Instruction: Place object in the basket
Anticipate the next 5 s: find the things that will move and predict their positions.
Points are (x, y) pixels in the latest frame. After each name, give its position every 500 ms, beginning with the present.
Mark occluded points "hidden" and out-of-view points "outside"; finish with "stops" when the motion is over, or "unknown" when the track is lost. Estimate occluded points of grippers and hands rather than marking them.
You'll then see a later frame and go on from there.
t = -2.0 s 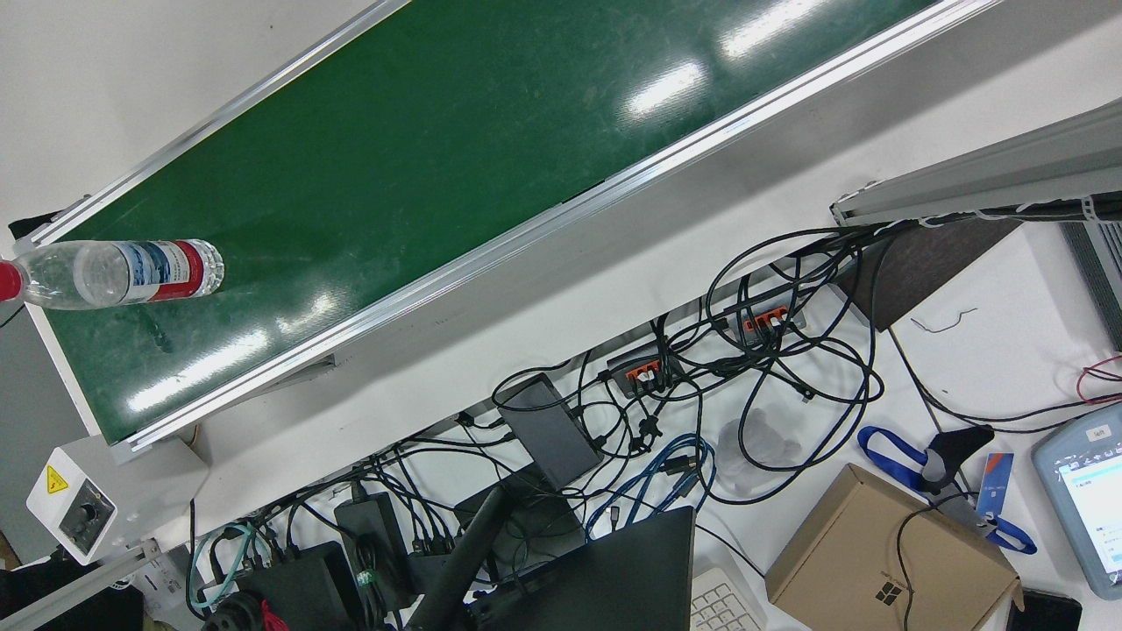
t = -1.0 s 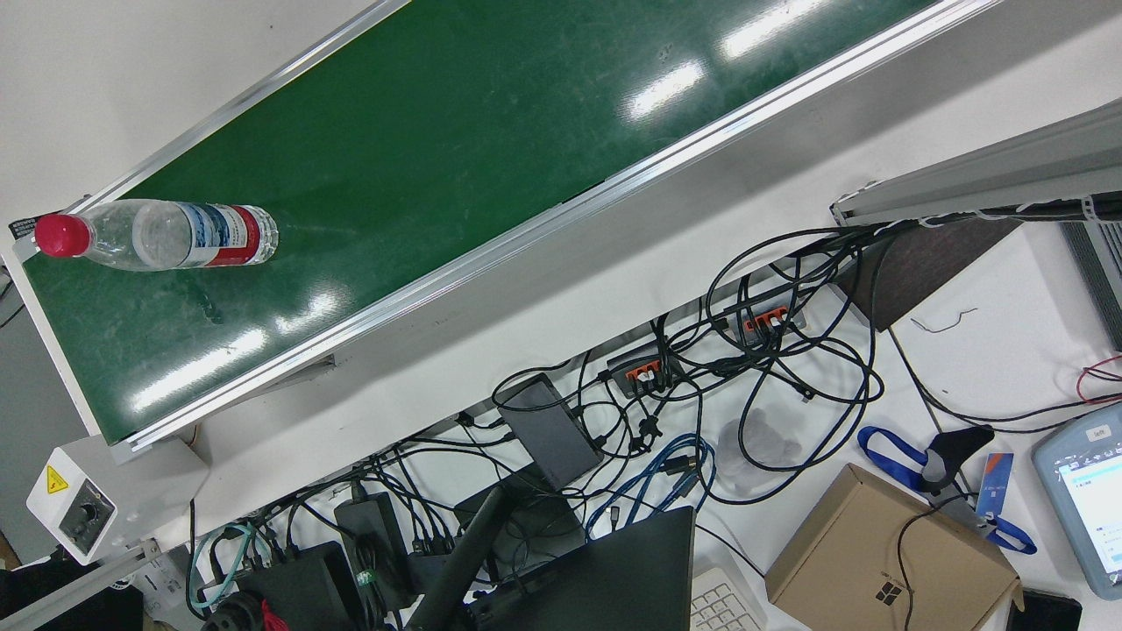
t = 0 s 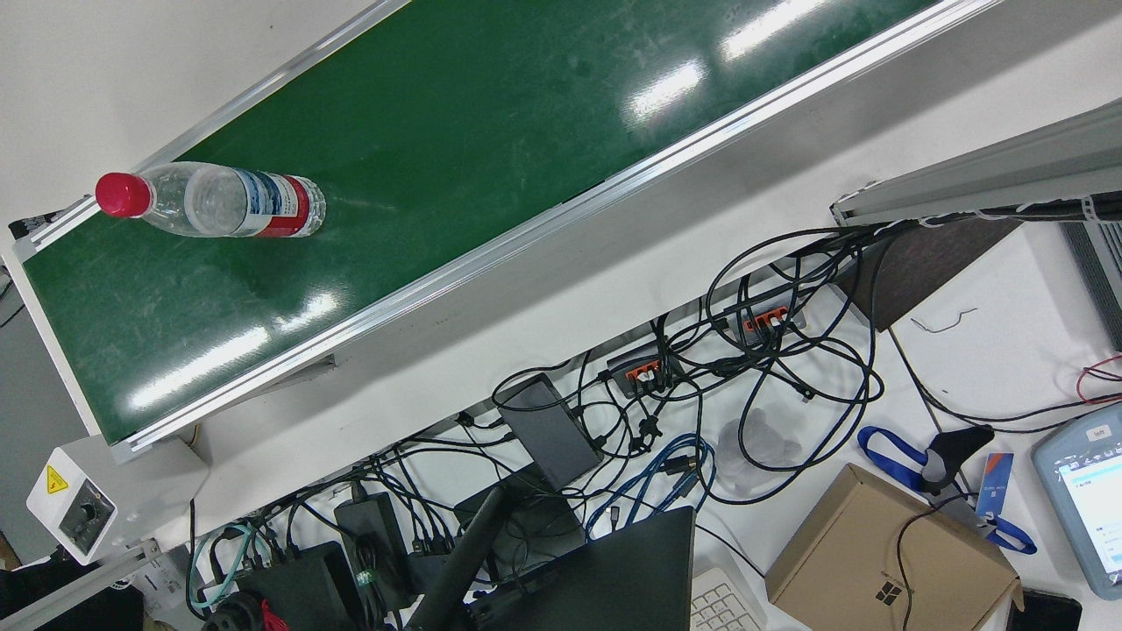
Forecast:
clear water bottle with red cap: (217, 202) (237, 189) (259, 175) (301, 149) (332, 129) (348, 119) (379, 100) (428, 72) (474, 45) (513, 22) (550, 8)

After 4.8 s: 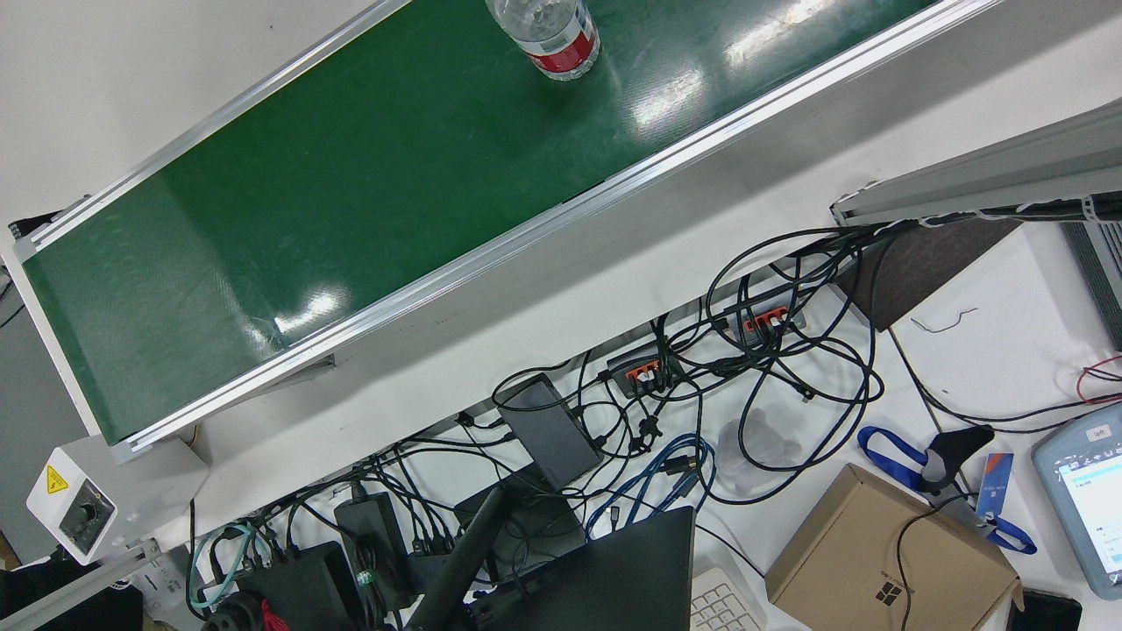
clear water bottle with red cap: (536, 9) (570, 6) (603, 3) (624, 2) hidden hidden hidden hidden hidden hidden hidden

